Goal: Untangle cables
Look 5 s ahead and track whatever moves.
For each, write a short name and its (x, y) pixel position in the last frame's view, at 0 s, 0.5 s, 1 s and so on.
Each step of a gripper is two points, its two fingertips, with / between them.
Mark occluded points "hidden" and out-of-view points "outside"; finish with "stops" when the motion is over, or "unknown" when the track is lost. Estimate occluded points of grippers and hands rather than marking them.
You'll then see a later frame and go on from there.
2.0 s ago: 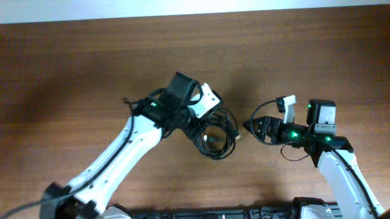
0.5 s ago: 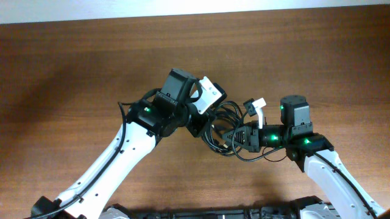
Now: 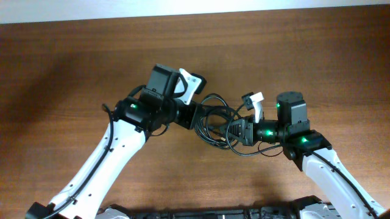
black cable: (217, 121) (220, 116) (222, 114) (220, 118) (221, 119) (225, 119) (231, 119) (224, 117) (210, 114) (199, 118) (190, 113)
tangled black cable bundle: (219, 122) (222, 117) (223, 115) (224, 117) (227, 121) (231, 122) (234, 119) (226, 116) (211, 113) (201, 117) (192, 113)
robot's left gripper: (201, 110)/(201, 110) (159, 101)/(180, 103) (190, 110)/(205, 118) (192, 118)/(207, 121) (185, 108)/(185, 108) (176, 94)/(200, 94) (204, 117)/(228, 119) (208, 120)/(226, 118) (195, 117)/(197, 117) (188, 107)/(189, 108) (184, 108)/(185, 108)
robot's right gripper: (223, 128)/(223, 128) (228, 121)/(229, 121) (228, 119)/(228, 119) (227, 122)/(227, 122) (235, 122)/(235, 122) (236, 125)/(236, 125) (237, 119)/(237, 119) (236, 121)/(236, 121) (236, 127)/(239, 127) (236, 125)/(241, 126) (223, 143)/(224, 137)

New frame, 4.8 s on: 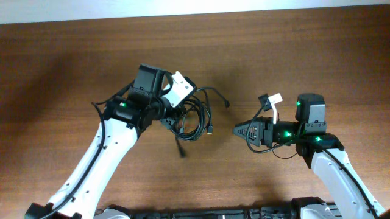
black cable: (193, 117) (188, 109) (189, 109) (193, 114) (193, 112) (195, 113) (198, 114) (200, 107) (204, 100) (208, 100) (205, 104)
tangled black cable bundle: (194, 116) (189, 109) (191, 108) (195, 113) (194, 112) (197, 112) (199, 114) (201, 107) (206, 100) (210, 100) (206, 104)
robot's left gripper: (182, 106)/(183, 107) (172, 103)/(173, 103) (181, 104)/(182, 104) (178, 103)/(179, 104) (181, 102)/(182, 103) (189, 111)/(190, 112) (195, 112)/(196, 113) (194, 91)/(195, 92) (195, 91)/(196, 91) (202, 95)/(203, 95) (190, 95)/(196, 91)
robot's right gripper: (234, 131)/(236, 127) (206, 154)/(211, 148) (204, 117)/(214, 120) (217, 102)/(225, 108) (210, 108)/(218, 114) (213, 103)/(222, 109) (210, 109)/(219, 116) (202, 122)/(210, 128) (207, 111)/(211, 120) (211, 112)/(211, 114) (210, 114)/(210, 114)

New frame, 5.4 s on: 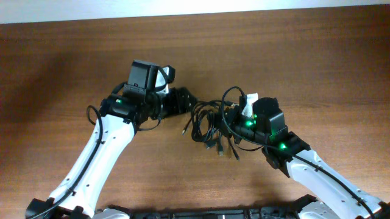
black cable: (208, 123) (209, 124) (210, 124) (210, 124) (209, 123) (204, 121) (194, 117) stops
tangled black cable bundle: (211, 124) (211, 124) (211, 124) (211, 124) (210, 123) (206, 121) (197, 119) stops
robot's left gripper: (180, 107)/(196, 102) (186, 140)/(197, 130) (190, 146)/(198, 136) (194, 143)/(198, 136) (199, 141)/(200, 141) (193, 138)/(193, 138) (181, 131)/(181, 131) (183, 132)/(183, 132) (184, 132)/(184, 132) (186, 134)/(186, 134) (191, 136)/(191, 136)
robot's right gripper: (208, 117)/(208, 117) (207, 117)/(207, 117) (207, 117)/(207, 117) (207, 118)/(207, 118) (207, 118)/(207, 119) (208, 126)/(219, 136) (212, 136)/(227, 142) (199, 138)/(216, 139) (191, 144)/(208, 142) (194, 135)/(212, 133) (200, 130)/(218, 130)

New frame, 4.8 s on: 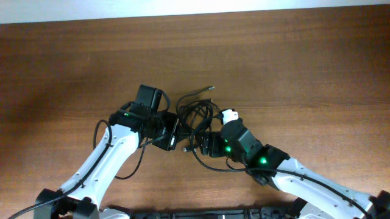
black cable: (195, 115) (199, 115) (206, 115) (178, 109) (138, 107) (174, 111) (185, 107) (190, 99) (179, 95) (167, 93) (174, 81)
tangled black cable bundle: (197, 116) (203, 116) (210, 117) (186, 110) (147, 110) (188, 116) (196, 115) (199, 118) (197, 124) (180, 106) (182, 98)
robot's left gripper: (188, 135)/(188, 135) (191, 137)/(191, 137) (196, 133)/(196, 133) (147, 101)/(147, 101) (111, 94)/(111, 94) (141, 93)/(141, 93) (161, 89)/(161, 89) (163, 85)/(163, 85) (129, 88)/(129, 88) (120, 74)/(120, 74) (149, 54)/(149, 54)
robot's right gripper: (196, 137)/(215, 136) (200, 119)/(216, 120) (202, 116)/(210, 116) (241, 113)/(241, 113) (269, 107)/(272, 110) (217, 137)/(230, 126) (187, 126)/(210, 108) (199, 113)/(199, 113) (254, 124)/(254, 124) (250, 120)/(263, 119) (202, 118)/(224, 110)

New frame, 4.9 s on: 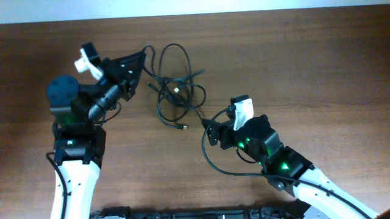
black cable: (173, 81) (179, 85) (190, 110) (186, 119) (189, 110) (195, 104) (204, 103) (206, 102) (206, 102) (193, 100) (174, 89)
tangled black cable bundle: (181, 98) (190, 97) (193, 97) (203, 108) (217, 108) (231, 106) (245, 99) (247, 97) (247, 97) (233, 99) (217, 104)
robot's left gripper: (145, 55)/(145, 55) (147, 58)/(147, 58) (179, 99)/(179, 99) (169, 106)/(169, 106) (167, 99)/(167, 99) (123, 75)/(123, 75) (71, 63)/(71, 63) (143, 88)/(159, 85) (171, 94)/(191, 95) (162, 81)/(162, 81) (157, 69)/(157, 69)
robot's right gripper: (203, 120)/(225, 112) (222, 116)/(245, 109) (219, 105)/(243, 98) (187, 115)/(204, 104) (189, 124)/(189, 124) (231, 94)/(231, 94) (253, 94)/(256, 96) (237, 95)/(250, 95) (238, 106)/(251, 105) (217, 111)/(232, 101) (225, 105)/(246, 103)

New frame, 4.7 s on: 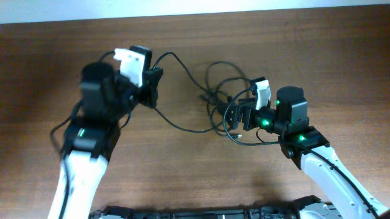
black cable: (186, 99) (167, 84) (131, 65) (102, 69) (95, 83) (103, 93) (99, 86) (89, 77) (90, 81) (78, 76) (50, 62)
tangled black cable bundle: (226, 100) (213, 106) (202, 112) stops
robot's left gripper: (161, 71)/(161, 71) (164, 60)/(164, 60) (89, 32)/(89, 32) (35, 31)/(35, 31) (57, 67)/(57, 67) (75, 87)/(75, 87) (60, 62)/(60, 62) (46, 51)/(46, 51) (51, 64)/(51, 64) (42, 70)/(42, 70) outside
robot's right gripper: (219, 108)/(238, 102) (219, 112)/(240, 106) (231, 117)/(256, 115) stops

